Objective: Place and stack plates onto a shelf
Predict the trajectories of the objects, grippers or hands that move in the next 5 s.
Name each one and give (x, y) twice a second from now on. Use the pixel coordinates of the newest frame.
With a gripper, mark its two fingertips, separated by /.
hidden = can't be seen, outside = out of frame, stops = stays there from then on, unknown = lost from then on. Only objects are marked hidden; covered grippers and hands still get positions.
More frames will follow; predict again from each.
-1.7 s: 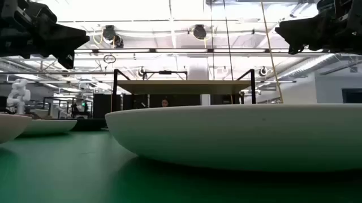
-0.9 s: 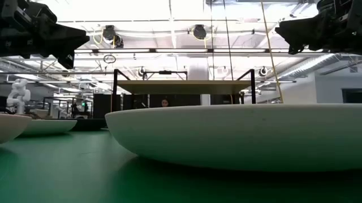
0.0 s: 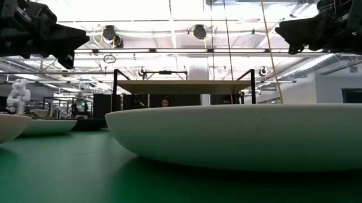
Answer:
robot's right gripper: (280, 34)/(275, 38) (280, 34)/(275, 38) (280, 34)/(275, 38) (280, 34)/(275, 38) (280, 34)/(275, 38) (280, 34)/(275, 38) (280, 34)/(275, 38) (280, 33)/(275, 37) (284, 16)/(277, 23) outside/(284, 3) (253, 32)/(249, 37)

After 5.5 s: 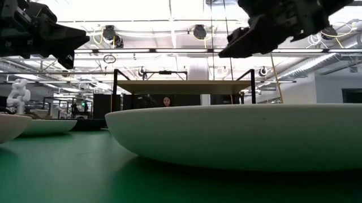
tan plate: hidden hidden hidden hidden (216, 40) (212, 66) (211, 78) stops
robot's left gripper: (89, 38)/(85, 34) (89, 38)/(85, 34) (89, 38)/(85, 34) (89, 38)/(85, 34) (89, 38)/(85, 34) (89, 38)/(85, 34) (89, 38)/(85, 34) (89, 38)/(85, 34) (88, 28)/(84, 24) outside outside
robot's right gripper: (224, 57)/(218, 59) (230, 112)/(224, 110) (231, 140)/(225, 135) (207, 59)/(207, 58) (208, 32)/(208, 32) (204, 71)/(204, 71) (200, 68)/(202, 66) outside outside/(225, 4) outside/(238, 3) outside

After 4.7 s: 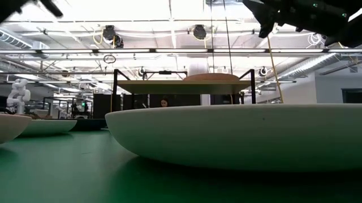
dark navy plate: (87, 125) (87, 125) (87, 125) (87, 125) (85, 124) (79, 120) (80, 122) (82, 124) (83, 125) (83, 125) (77, 124)
robot's left gripper: outside outside (72, 68)/(72, 68) (81, 102)/(82, 104) (78, 117)/(79, 120) (76, 120)/(77, 123) (80, 118)/(81, 120) (78, 121)/(79, 123) (79, 120)/(80, 122) (80, 119)/(81, 120) (71, 128)/(73, 130)

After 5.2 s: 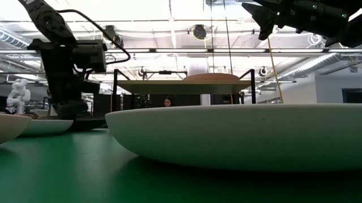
dark navy plate: (74, 123) (73, 123) (72, 123) (71, 99) (99, 50) (132, 18) (160, 22) (180, 41) (200, 60) (208, 67) (208, 67)
robot's left gripper: (72, 127)/(73, 129) (77, 126)/(77, 127) (77, 125)/(78, 126) (90, 83)/(91, 83) (106, 29)/(107, 28) outside (182, 9)/(183, 9) (208, 39)/(209, 40) (216, 57)/(217, 58) (217, 59)/(218, 59) (219, 57)/(220, 57)
robot's right gripper: outside/(241, 3) outside/(241, 3) outside/(241, 3) outside/(241, 4) outside/(241, 4) outside/(242, 2) outside outside stops

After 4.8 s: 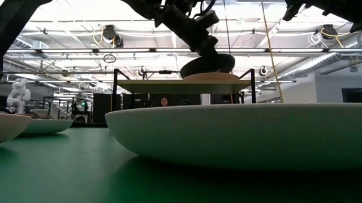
dark navy plate: (208, 67) (209, 66) (209, 70) (209, 74) stops
robot's left gripper: (218, 57)/(219, 58) (220, 56)/(220, 57) (219, 57)/(220, 58) (219, 57)/(221, 58) (220, 40)/(223, 43) (185, 15)/(186, 13) outside outside stops
robot's right gripper: outside outside outside outside outside outside outside outside (256, 20)/(252, 28) (274, 62)/(271, 67) (286, 94)/(287, 94)

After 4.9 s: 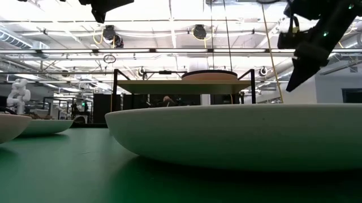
dark red plate: hidden hidden hidden hidden (288, 101) (265, 90) (237, 77) (209, 64) (212, 65) (213, 65) (211, 68)
robot's right gripper: (287, 91)/(287, 91) (284, 110)/(286, 107) (283, 122)/(283, 118) (285, 129)/(285, 127) (283, 109)/(283, 109) (241, 45)/(241, 45) (206, 43)/(206, 43) (207, 62)/(207, 62) (210, 62)/(210, 62) (212, 65)/(212, 64) (211, 62)/(213, 60)

